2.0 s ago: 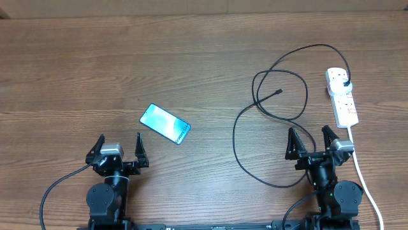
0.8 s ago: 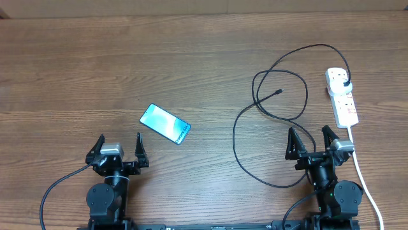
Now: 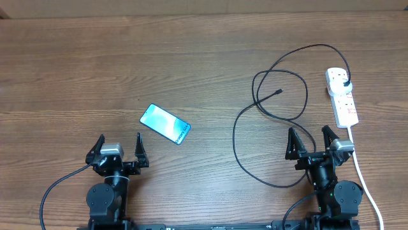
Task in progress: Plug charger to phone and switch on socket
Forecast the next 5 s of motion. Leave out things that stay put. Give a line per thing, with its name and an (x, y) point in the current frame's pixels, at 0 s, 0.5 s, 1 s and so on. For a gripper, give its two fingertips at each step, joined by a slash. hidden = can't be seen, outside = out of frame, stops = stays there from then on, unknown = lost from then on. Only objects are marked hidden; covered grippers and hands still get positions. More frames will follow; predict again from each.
robot's left gripper: (104, 136)/(139, 134) (104, 136)/(139, 134) (104, 136)/(139, 134) (105, 136)/(139, 134) (107, 136)/(142, 136) (92, 135)/(132, 135) (94, 118)/(133, 117) (95, 104)/(135, 102) (104, 104)/(141, 100) (98, 100)/(135, 84) (115, 94)/(150, 79)

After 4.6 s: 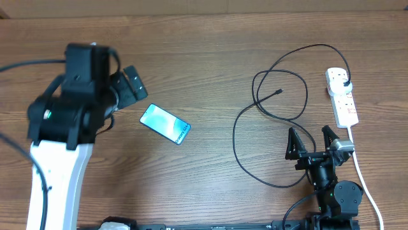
robot's left gripper: (100, 98)/(136, 81) (117, 94)/(152, 80) (120, 96)/(153, 78) (126, 96)/(155, 76) (129, 105)/(154, 85) (131, 109)/(154, 89) (141, 119)/(161, 99) (159, 123)/(177, 104) (155, 129)/(174, 111) (157, 133)/(176, 114) (162, 136)/(180, 116)

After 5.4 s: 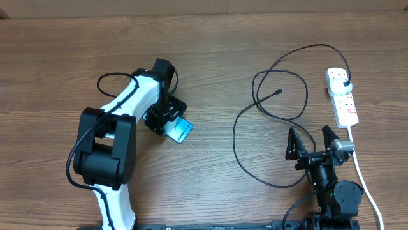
robot's left gripper: (165, 135)/(180, 119) (164, 135)/(184, 123) (162, 129)/(188, 122) (158, 116)/(184, 109) (158, 118)/(185, 112) (156, 128)/(183, 121) (156, 128)/(184, 122) (156, 126)/(184, 121) stops

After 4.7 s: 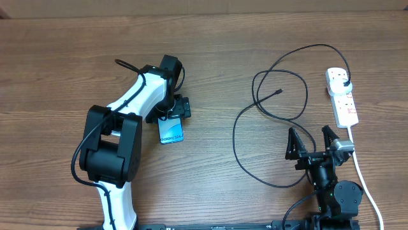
Galaxy phone with blue screen: (170, 120) (170, 120) (170, 120) (170, 120) (170, 120) (170, 119) (170, 118) (169, 122) (170, 118) (171, 112) (170, 107)
robot's left gripper: (157, 123)/(183, 118) (156, 127)/(183, 123) (157, 128)/(183, 122) (158, 127)/(183, 121) (157, 127)/(183, 120) (158, 124)/(182, 119) (159, 124)/(181, 119) (159, 127)/(180, 123) (160, 128)/(181, 124) (161, 115)/(182, 112) (161, 107)/(182, 104)

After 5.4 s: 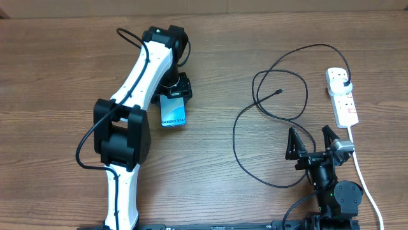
Galaxy phone with blue screen: (171, 103) (189, 101) (201, 99) (205, 97) (208, 95) (208, 95) (208, 95) (209, 95) (215, 96) (250, 106) (256, 112)
robot's left gripper: (162, 105)/(184, 101) (183, 103)/(205, 96) (197, 102)/(217, 92) (201, 100)/(221, 89) (202, 100)/(221, 88) (202, 100)/(222, 88) (202, 100)/(221, 88) (202, 100)/(221, 88) (197, 99)/(222, 84) (167, 78)/(190, 62) (115, 123)/(157, 135)
robot's right gripper: (293, 128)/(324, 127) (296, 127)/(327, 128) (271, 145)/(277, 140) (267, 147)/(275, 148) (236, 129)/(257, 132) (204, 113)/(229, 119) (202, 104)/(215, 108) (210, 102)/(213, 104) (215, 105)/(215, 105) (266, 120)/(266, 120) (267, 122)/(267, 122)

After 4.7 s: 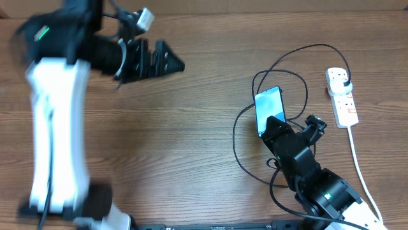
Galaxy phone with blue screen: (270, 112) (246, 113) (222, 114) (205, 116) (198, 121) (191, 125) (190, 124) (189, 124) (187, 126) (186, 128) (185, 130)
robot's left gripper: (156, 73)/(183, 69) (111, 142)/(150, 144) (172, 126)/(183, 112) (192, 134)/(195, 110) (194, 129)/(194, 116) (191, 125)/(191, 114) (190, 121)/(190, 117) (190, 118)/(190, 117) (182, 122)/(182, 122) stops
robot's right gripper: (272, 121)/(272, 121) (262, 121)/(262, 121) (237, 119)/(237, 119) (207, 126)/(207, 126) (199, 131)/(199, 131) (199, 131)/(199, 131) (198, 129)/(198, 129) (198, 126)/(199, 133) (221, 121)/(237, 138) (271, 81)/(284, 100) (265, 91)/(275, 103)

